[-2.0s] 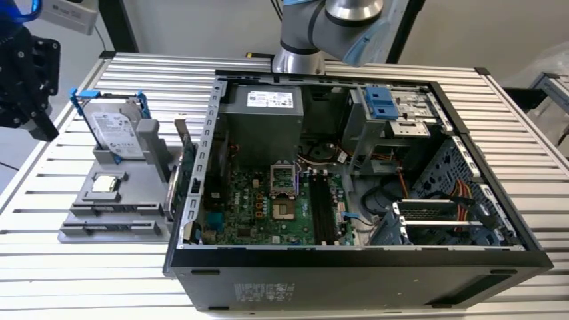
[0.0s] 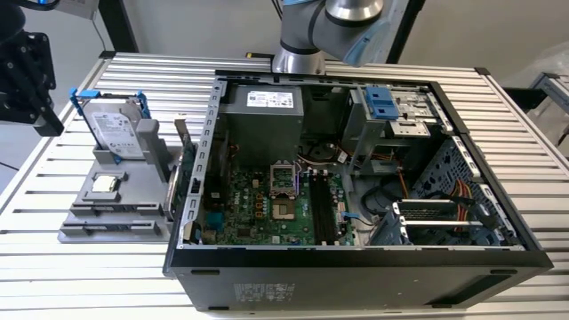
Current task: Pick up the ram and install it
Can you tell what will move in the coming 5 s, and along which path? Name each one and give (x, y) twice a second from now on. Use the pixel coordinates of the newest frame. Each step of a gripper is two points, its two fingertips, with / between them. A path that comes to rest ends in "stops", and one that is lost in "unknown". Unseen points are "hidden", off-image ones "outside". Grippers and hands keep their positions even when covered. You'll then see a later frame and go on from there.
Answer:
gripper: (52, 131)/(52, 131) (53, 127)/(49, 134) (59, 98)/(31, 153) (59, 98)/(31, 153) (60, 100)/(32, 154) (61, 101)/(34, 156) (61, 102)/(34, 156) (62, 102)/(35, 156) (62, 103)/(36, 157) stops

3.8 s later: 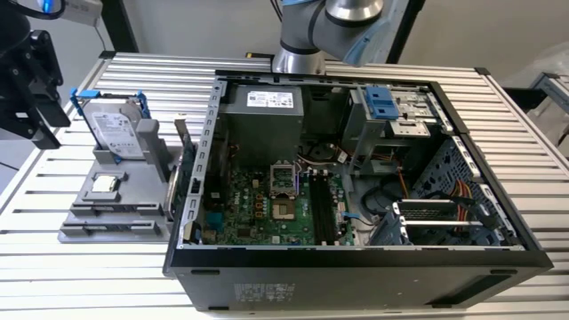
gripper: (62, 103)/(35, 157) (63, 104)/(36, 158) (64, 105)/(37, 159) (64, 106)/(38, 161) (65, 108)/(40, 162) (66, 109)/(41, 163) (67, 110)/(42, 164) (68, 111)/(43, 166) stops

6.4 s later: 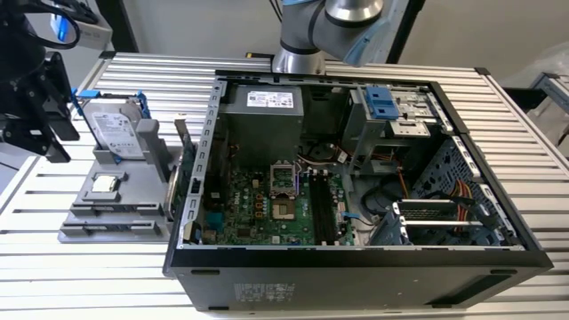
gripper: (71, 118)/(48, 171) (72, 119)/(48, 172) (73, 119)/(49, 173) (73, 120)/(50, 174) (73, 121)/(50, 174) (74, 122)/(51, 175) (75, 123)/(52, 176) (75, 124)/(53, 177) (77, 126)/(54, 179) (79, 128)/(56, 181) (81, 130)/(57, 183)

